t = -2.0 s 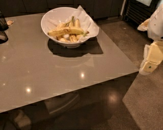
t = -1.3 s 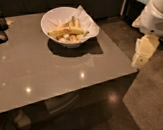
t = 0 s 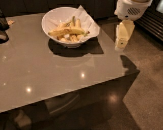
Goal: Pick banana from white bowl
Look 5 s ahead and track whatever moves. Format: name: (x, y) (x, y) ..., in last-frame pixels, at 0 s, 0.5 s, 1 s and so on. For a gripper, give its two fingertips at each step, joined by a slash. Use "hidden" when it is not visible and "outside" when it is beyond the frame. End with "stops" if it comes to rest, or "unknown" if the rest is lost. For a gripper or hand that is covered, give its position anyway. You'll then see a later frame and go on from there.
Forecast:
robot gripper: (119, 50)/(120, 33) (108, 42)/(107, 26) (101, 36)/(100, 22) (97, 32)/(96, 18) (92, 29)/(92, 15) (87, 27)/(86, 14) (83, 26)/(83, 14) (81, 28)/(81, 16) (79, 30)/(79, 18) (77, 31)/(76, 21) (75, 34)/(74, 23)

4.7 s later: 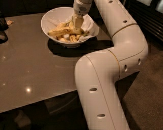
yellow spotted banana: (67, 31) (67, 31) (67, 31) (67, 31) (68, 32) (69, 32) (69, 30) (68, 28) (70, 24) (72, 22) (71, 21)
robot gripper: (76, 32)/(75, 22) (75, 34)/(74, 23) (74, 37)/(73, 25) (75, 36)/(74, 27) (77, 35)/(76, 28) (78, 34)/(77, 29) (78, 31)/(77, 27) (77, 28)/(76, 24) (79, 25)/(78, 20) (81, 21)/(79, 16) (79, 21)/(78, 15)

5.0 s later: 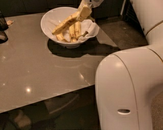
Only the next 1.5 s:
yellow spotted banana: (71, 21) (65, 19) (64, 20) (59, 25)
robot gripper: (79, 21)/(78, 15) (74, 19)/(72, 14) (73, 20)/(71, 14) (69, 25)/(68, 18)

